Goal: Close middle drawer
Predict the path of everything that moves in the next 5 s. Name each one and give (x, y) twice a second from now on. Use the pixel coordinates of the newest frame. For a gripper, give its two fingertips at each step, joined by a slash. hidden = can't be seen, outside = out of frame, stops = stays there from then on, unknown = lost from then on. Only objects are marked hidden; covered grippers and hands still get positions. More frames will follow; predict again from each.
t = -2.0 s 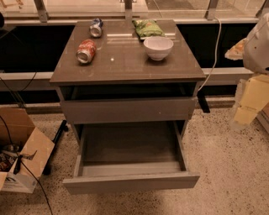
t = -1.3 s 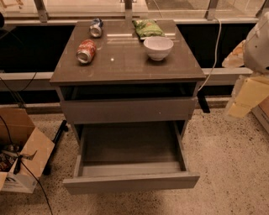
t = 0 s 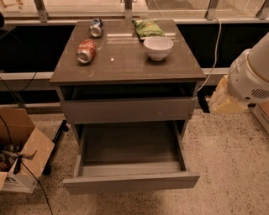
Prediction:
robot gripper: (209, 104)/(211, 111) (194, 120)/(196, 128) (184, 132)/(186, 139) (179, 140)/(180, 146) (179, 147)/(180, 152) (179, 154)/(180, 159) (178, 161)/(180, 165) (180, 169)/(182, 174) (181, 178)/(184, 183) (182, 185)/(184, 189) (182, 184)/(184, 189)

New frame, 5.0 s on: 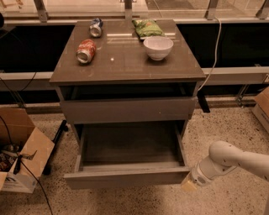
gray wooden drawer: (131, 152) (131, 149) (131, 146) (131, 141) (131, 139) stops
robot gripper: (182, 184)/(184, 189) (177, 176)/(180, 180) (170, 164)/(173, 168) (165, 155)/(167, 159) (162, 146)/(164, 150) (160, 144)/(162, 148) (158, 143)/(160, 146) (157, 142)/(159, 145) (158, 142)/(159, 145) (157, 140)/(159, 143) (162, 141)/(163, 146)

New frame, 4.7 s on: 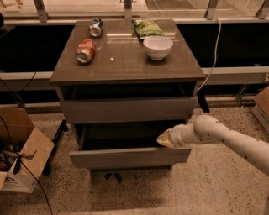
gray wooden drawer: (130, 138) (130, 138) (130, 138) (130, 138) (130, 136) (130, 134) (130, 131) (130, 128) stops
robot gripper: (157, 139)/(159, 142) (165, 142)/(165, 148) (173, 146)/(171, 153) (177, 149)/(174, 157) (173, 151)/(173, 157) (170, 153)/(172, 158) (167, 150)/(169, 153) (165, 145)/(166, 148) (163, 142)/(165, 146) (165, 141)/(163, 153) (166, 140)/(161, 160)

